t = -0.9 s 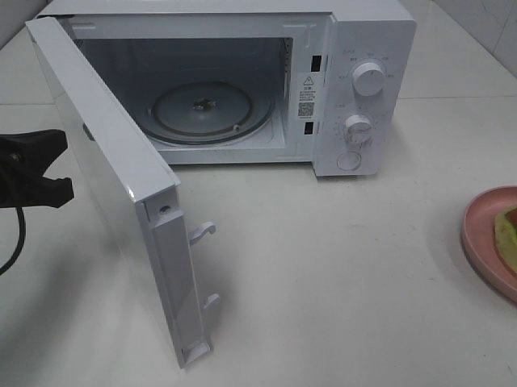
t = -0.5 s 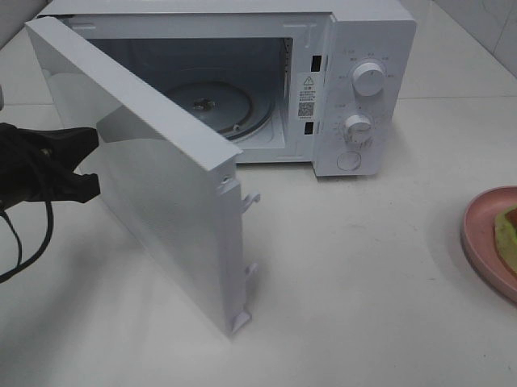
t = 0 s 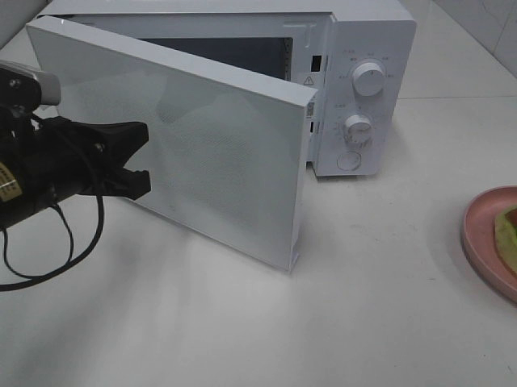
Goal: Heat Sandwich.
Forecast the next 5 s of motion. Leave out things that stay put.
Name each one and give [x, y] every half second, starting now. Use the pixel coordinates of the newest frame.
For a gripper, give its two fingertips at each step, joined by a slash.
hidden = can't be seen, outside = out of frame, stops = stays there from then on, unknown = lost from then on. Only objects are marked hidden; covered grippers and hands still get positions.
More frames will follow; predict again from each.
white microwave door: [175, 143] [187, 128] [190, 115] [192, 105] [192, 102] stops
black gripper: [148, 135]/[145, 127] [197, 124]/[194, 117] [261, 109]/[257, 103] [284, 93]/[281, 87] [309, 93]/[305, 87] [321, 92]/[317, 86] [321, 92]/[317, 87] [309, 95]/[305, 89] [278, 103]/[274, 98] [273, 133]/[269, 125] [222, 176]/[218, 169]

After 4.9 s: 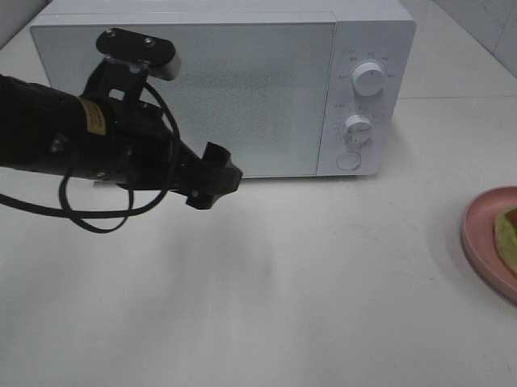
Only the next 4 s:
black gripper: [242, 177]/[238, 170] [97, 168]/[94, 161] outside outside outside outside outside outside outside

